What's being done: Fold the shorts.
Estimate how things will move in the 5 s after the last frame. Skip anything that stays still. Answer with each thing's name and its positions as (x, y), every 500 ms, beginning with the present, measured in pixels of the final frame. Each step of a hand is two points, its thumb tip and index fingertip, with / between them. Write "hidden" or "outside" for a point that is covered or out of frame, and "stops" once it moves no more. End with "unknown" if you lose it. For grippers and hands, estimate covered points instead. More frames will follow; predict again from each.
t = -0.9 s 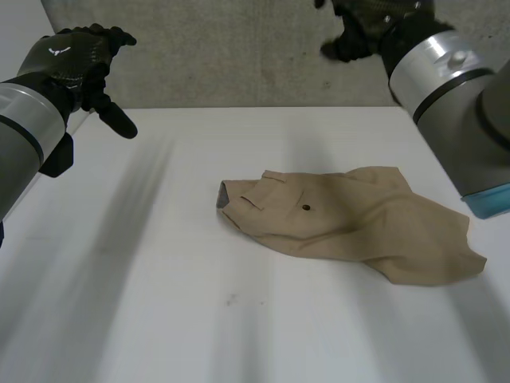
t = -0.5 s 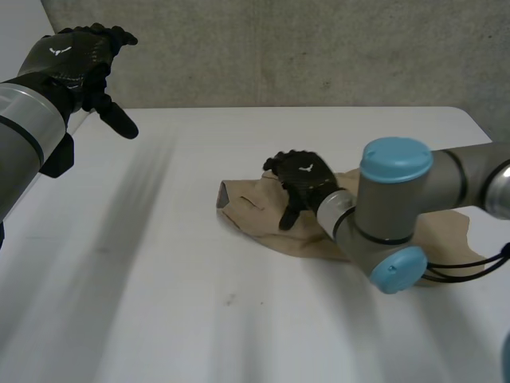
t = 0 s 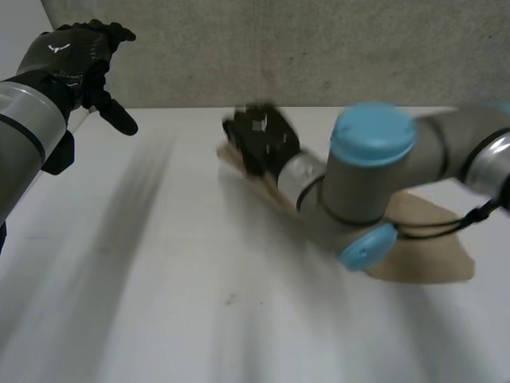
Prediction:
khaki shorts: (363, 222) (187, 88) (269, 260) (275, 261) (275, 259) (273, 259) (265, 259) (257, 259) (262, 256) (268, 252) (274, 92)
left robot hand: (132, 131)/(134, 37) (126, 117)/(124, 18) (124, 119)/(122, 18) (127, 125)/(127, 28) (132, 137)/(134, 46) (141, 155)/(144, 74) (155, 165)/(156, 115) (170, 174)/(169, 156) (172, 181)/(172, 160) (173, 188)/(175, 165) outside
right robot hand: (252, 172)/(233, 144) outside (307, 161)/(288, 126) (361, 142)/(353, 59) (402, 145)/(402, 64) (396, 181)/(371, 109) (402, 255)/(355, 193) (408, 329)/(339, 277) (375, 266)/(332, 228) (343, 204)/(324, 179) outside

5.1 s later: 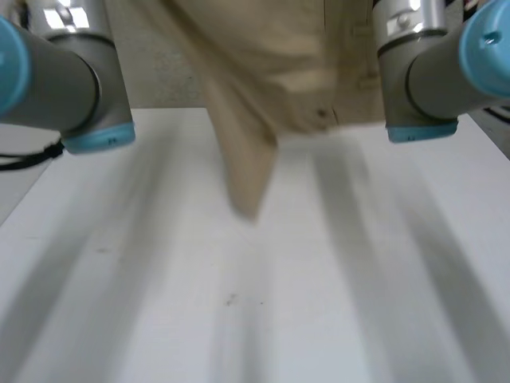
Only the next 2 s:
khaki shorts: (275, 52) (239, 155) (243, 239) (267, 238) (287, 222)
left robot hand: outside (141, 171)/(143, 148) (131, 331)/(151, 303) (170, 206)/(184, 182) (218, 160)/(230, 121)
right robot hand: outside (327, 171)/(307, 144) (352, 300)/(331, 275) (370, 243)/(351, 219) (356, 177)/(347, 145)

